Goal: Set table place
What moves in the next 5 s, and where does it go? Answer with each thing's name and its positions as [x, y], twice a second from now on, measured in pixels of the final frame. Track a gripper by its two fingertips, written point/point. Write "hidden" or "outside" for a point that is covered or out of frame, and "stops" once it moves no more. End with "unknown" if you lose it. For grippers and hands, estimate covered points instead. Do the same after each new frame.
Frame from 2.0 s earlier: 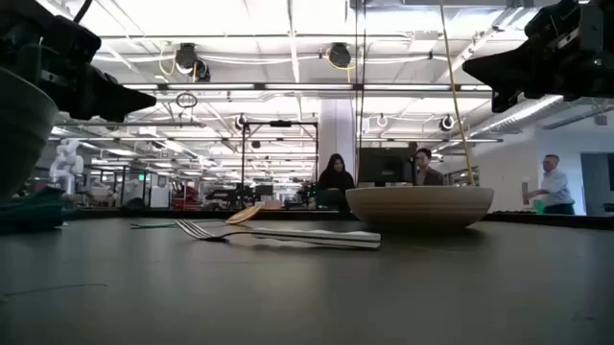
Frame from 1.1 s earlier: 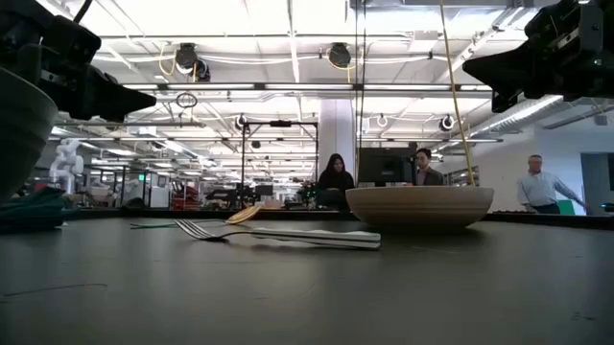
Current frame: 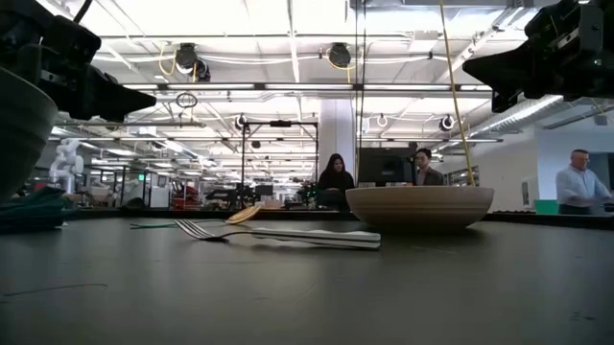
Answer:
left gripper: [156, 101]/[153, 100] [156, 101]/[153, 100] [156, 101]/[153, 100] [156, 101]/[153, 100] [156, 101]/[153, 100] [156, 101]/[153, 100] [156, 101]/[153, 100] [157, 94]/[154, 93] [158, 85]/[155, 84] stops
right gripper: [462, 65]/[465, 67] [462, 65]/[465, 67] [462, 65]/[465, 67] [462, 65]/[465, 67] [462, 65]/[465, 67] [462, 65]/[465, 67] [462, 65]/[465, 67] [447, 76]/[448, 80] [427, 88]/[426, 97] [437, 117]/[430, 125] [454, 149]/[439, 156]

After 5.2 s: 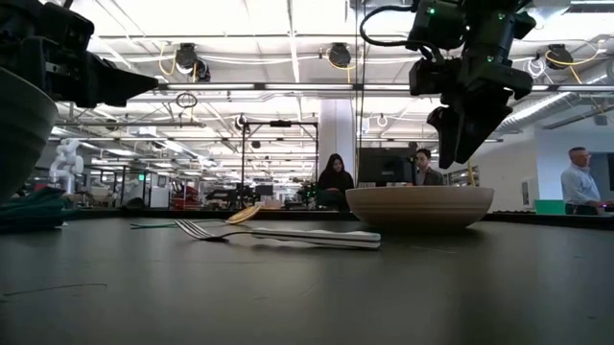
wide beige bowl: [419, 207] [419, 207] [419, 207] [419, 207] [417, 206] [404, 199] [390, 192] [391, 195] [384, 204] [388, 204] [394, 205]
right gripper: [460, 162]/[443, 168] [460, 181]/[443, 184] [456, 201]/[440, 201] [443, 209]/[431, 206] [436, 206]/[431, 202] [433, 198]/[429, 194] [431, 189]/[426, 186] [438, 194]/[433, 191] [435, 205]/[430, 200] [443, 205]/[435, 201] [455, 209]/[439, 202]

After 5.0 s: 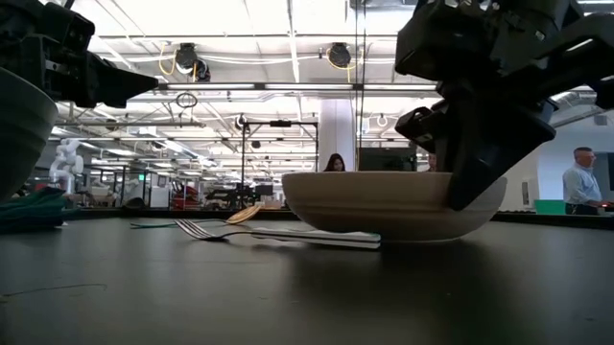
left gripper: [158, 83]/[155, 82] [158, 83]/[155, 82] [158, 83]/[155, 82] [158, 83]/[155, 82] [158, 83]/[155, 82] [159, 84]/[156, 83] [160, 85]/[157, 84] [160, 86]/[157, 85] [154, 76]/[152, 75] [135, 66]/[136, 66] [89, 52]/[92, 54]
right gripper: [455, 209]/[439, 202] [426, 158]/[419, 155] [398, 107]/[399, 108] [394, 71]/[398, 75] [407, 47]/[410, 51] [451, 37]/[455, 42] [494, 34]/[498, 39] [523, 28]/[527, 34] stops

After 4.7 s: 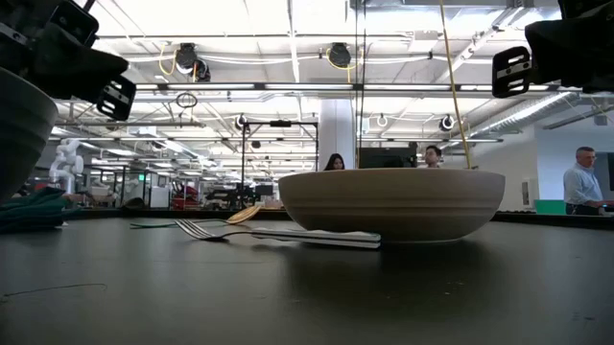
left gripper: [126, 64]/[128, 65] [73, 46]/[78, 48] [56, 34]/[63, 40] [36, 31]/[48, 37] [8, 57]/[22, 70] [0, 66]/[13, 84] [0, 71]/[19, 92] [0, 81]/[24, 105] [0, 93]/[22, 113] [0, 117]/[16, 133] [0, 136]/[3, 142]

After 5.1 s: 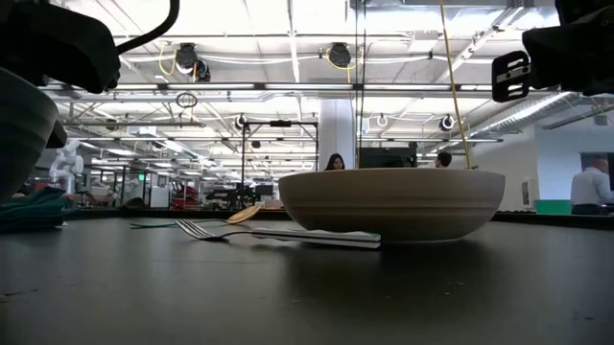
dark grey bowl: [19, 131] [18, 105] [18, 80] [42, 39] [138, 15] [239, 18] [306, 36] [348, 56] [373, 79] [380, 89] [385, 95]
left gripper: [0, 139]/[0, 144] [0, 114]/[0, 120] [0, 90]/[0, 96] [22, 46]/[32, 52] [132, 17]/[141, 23] [235, 20]/[242, 24] [301, 39]/[306, 39] [342, 59]/[347, 58] [366, 83]/[370, 81] [373, 94]/[378, 91] [375, 100]/[380, 97]
right gripper: [523, 34]/[526, 39] [519, 37]/[522, 42] [515, 39]/[518, 44] [513, 40]/[516, 45] [513, 40]/[516, 45] [513, 40]/[516, 45] [509, 41]/[512, 46] [501, 43]/[504, 48] [504, 42]/[507, 47] [516, 41]/[519, 45] [520, 41]/[523, 46]

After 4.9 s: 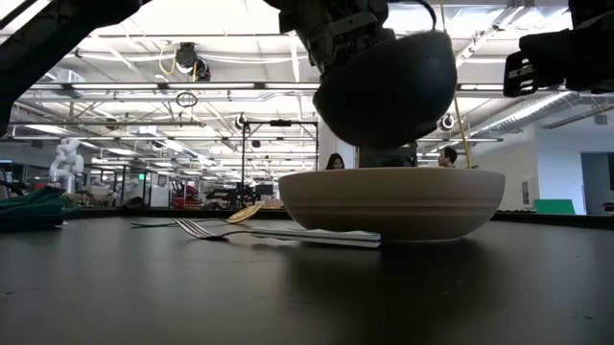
dark grey bowl: [386, 91] [379, 125] [372, 158] [370, 174] [372, 177] [374, 177] [377, 177] [383, 177] stops
left gripper: [376, 96]/[381, 93] [366, 129]/[371, 126] [356, 162]/[362, 159] [354, 176]/[360, 173] [357, 178]/[363, 175] [365, 175]/[371, 173] [378, 173]/[384, 170] [390, 175]/[395, 172] [389, 174]/[395, 171] [388, 174]/[398, 170] [393, 150]/[404, 140]

